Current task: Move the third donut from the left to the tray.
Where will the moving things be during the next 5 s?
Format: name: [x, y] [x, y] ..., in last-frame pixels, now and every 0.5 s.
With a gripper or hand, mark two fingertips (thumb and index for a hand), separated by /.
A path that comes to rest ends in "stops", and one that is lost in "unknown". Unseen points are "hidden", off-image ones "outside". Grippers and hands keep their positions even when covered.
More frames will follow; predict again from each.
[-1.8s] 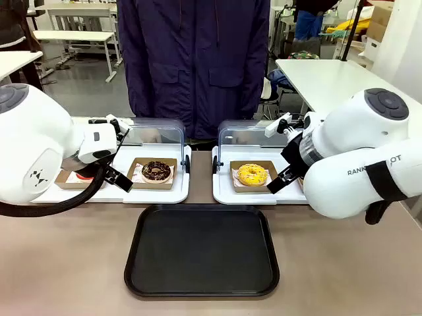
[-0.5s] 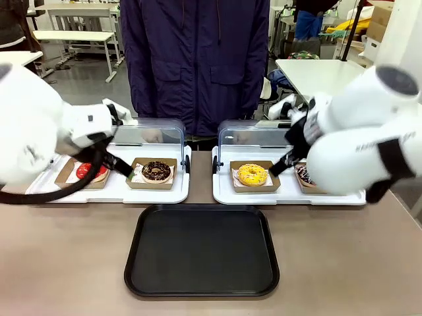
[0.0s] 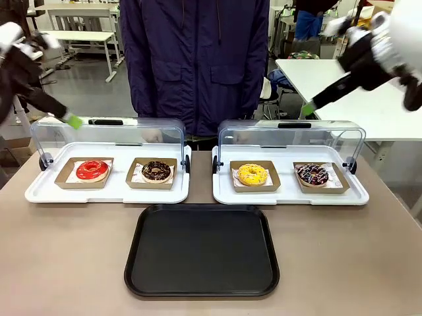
robot's left gripper: [83, 129]/[71, 122] [2, 128]/[5, 120] outside outside outside stops
robot's right gripper: [324, 102]/[304, 111] [382, 95]/[372, 101] outside outside outside stops

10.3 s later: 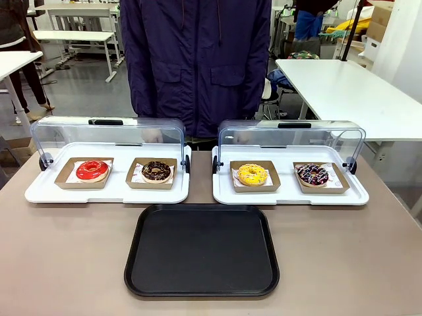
hand on the right: [237, 141]/[242, 145] [236, 141]/[241, 145] [235, 141]/[241, 145] [235, 141]/[241, 145] [236, 141]/[241, 145] [236, 141]/[241, 145] [237, 141]/[242, 145] [237, 141]/[242, 145] [244, 115]/[246, 125] [253, 84]/[252, 101] [250, 95]/[251, 112]

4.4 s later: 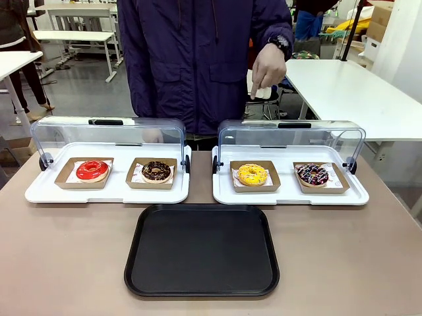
hand on the left: [162, 142]/[156, 145] [155, 142]/[149, 145] [148, 142]/[142, 145] [135, 142]/[129, 145] [139, 142]/[133, 145] [154, 142]/[148, 145] [162, 142]/[156, 145] stops
hand on the right: [254, 82]/[253, 99] [251, 93]/[251, 110] [248, 104]/[250, 121] [246, 109]/[250, 125] [246, 109]/[250, 125] stops
robot's right gripper: outside outside outside outside outside [421, 92]/[420, 103] [358, 89]/[362, 107] [311, 124]/[315, 145] [308, 128]/[311, 148] [288, 145]/[293, 165] [279, 159]/[285, 179]

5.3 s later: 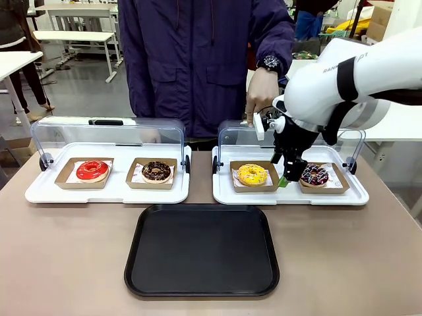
yellow donut in paper box: [254, 176] [254, 176] [254, 176] [254, 176] [254, 176] [254, 176] [253, 176] [253, 174] [253, 173] [255, 166] [257, 159]
hand on the right: [247, 112]/[250, 126] [247, 112]/[250, 126] [247, 112]/[250, 126] [247, 112]/[250, 126] [247, 112]/[250, 126] [247, 112]/[250, 126] [247, 112]/[250, 126] [247, 112]/[250, 126] [224, 111]/[229, 116] [237, 140]/[242, 145] [237, 141]/[242, 145]
robot's right gripper: [274, 165]/[280, 186] [271, 170]/[276, 192] [270, 173]/[274, 195] [270, 174]/[274, 196] [271, 176]/[275, 198] [271, 187]/[272, 191] [271, 189]/[271, 190] [272, 190]/[272, 190] [271, 189]/[271, 190] [273, 182]/[273, 183] [276, 178]/[276, 179]

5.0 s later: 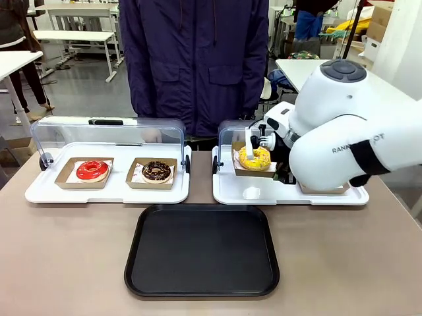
yellow donut in paper box: [257, 159] [249, 173] [229, 192] [211, 214] [203, 230] [203, 235] stops
robot's right gripper: [276, 178]/[276, 179] [273, 191]/[273, 191] [251, 215]/[251, 215] [231, 236]/[231, 236] [226, 254]/[226, 255] [226, 259]/[226, 259] [226, 246]/[226, 272] [226, 239]/[227, 273] [227, 228]/[229, 264] [235, 211]/[238, 248] [237, 211]/[241, 248]

